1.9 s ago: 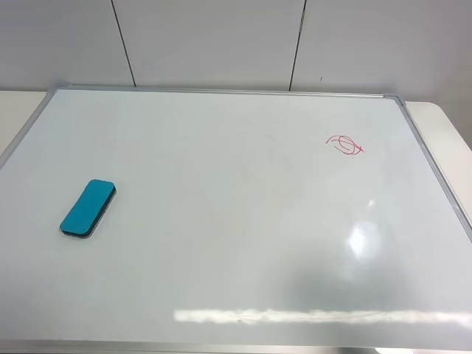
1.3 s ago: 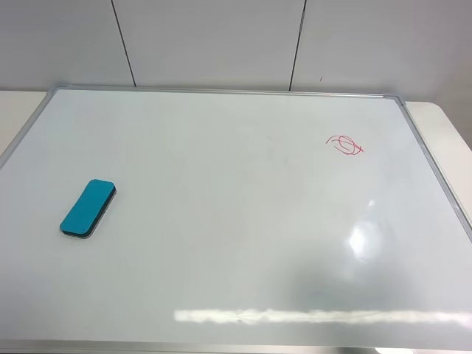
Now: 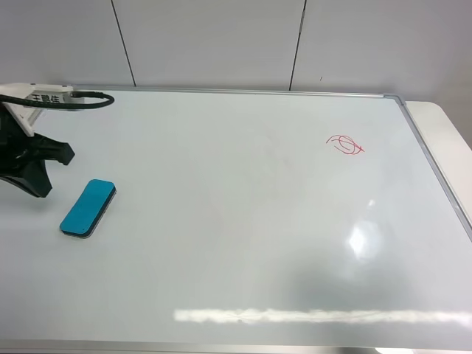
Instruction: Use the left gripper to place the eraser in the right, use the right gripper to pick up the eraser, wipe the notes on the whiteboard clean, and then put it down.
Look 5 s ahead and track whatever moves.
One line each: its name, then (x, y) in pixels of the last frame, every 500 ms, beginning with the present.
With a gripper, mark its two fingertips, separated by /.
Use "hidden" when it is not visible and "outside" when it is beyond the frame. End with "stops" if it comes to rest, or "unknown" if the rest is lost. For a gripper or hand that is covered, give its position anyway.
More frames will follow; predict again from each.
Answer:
teal whiteboard eraser: (88, 208) (88, 208) (88, 208) (121, 207) (188, 220) (275, 237) (355, 249) (390, 251) stops
left gripper: (45, 197)/(49, 191) (81, 205)/(86, 200) (87, 206)/(92, 200) (120, 206)/(125, 201) (186, 218)/(190, 213) (272, 236)/(276, 232) (351, 248)/(355, 244) (387, 244)/(391, 240) (350, 179)/(355, 175) (197, 124)/(202, 121) (26, 98)/(32, 95)

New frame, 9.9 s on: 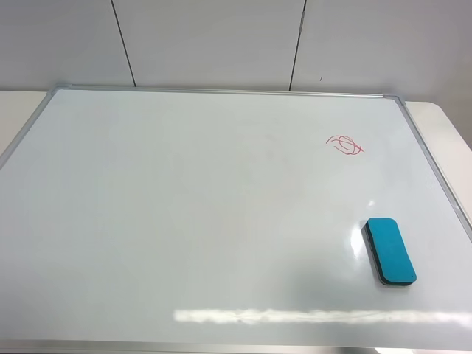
teal whiteboard eraser: (390, 251) (390, 251) (390, 251) (390, 251) (390, 251) (390, 251) (390, 251) (390, 251) (390, 252) (388, 235) (382, 181)
right gripper: outside outside outside outside (404, 206)/(465, 219) (371, 230)/(442, 235) (359, 240)/(426, 245) (354, 241)/(419, 248) (358, 249)/(413, 254) (371, 236)/(406, 237) (365, 183)/(399, 181)

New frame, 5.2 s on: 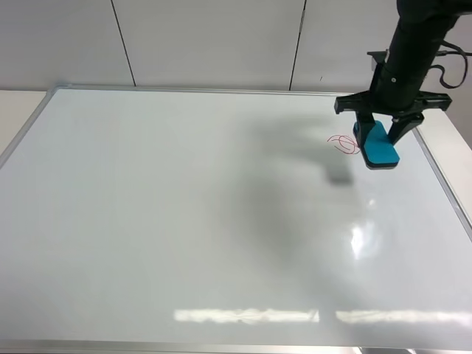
teal whiteboard eraser: (376, 145) (347, 142) (341, 142) (385, 144) (345, 146) (324, 123) (306, 98) (321, 76) (354, 147) (365, 212) (356, 224)
right gripper: (360, 147)/(392, 143) (333, 143)/(360, 140) (328, 143)/(354, 141) (371, 146)/(397, 143) (332, 150)/(357, 142) (310, 127)/(336, 120) (290, 102)/(319, 96) (304, 78)/(335, 79) (338, 146)/(370, 152) (348, 209)/(381, 213) (337, 223)/(372, 224)

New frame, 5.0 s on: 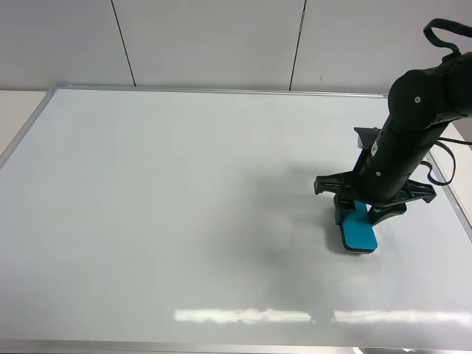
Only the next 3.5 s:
right gripper: (339, 223)/(371, 224) (323, 222)/(386, 223) outside outside outside outside outside outside

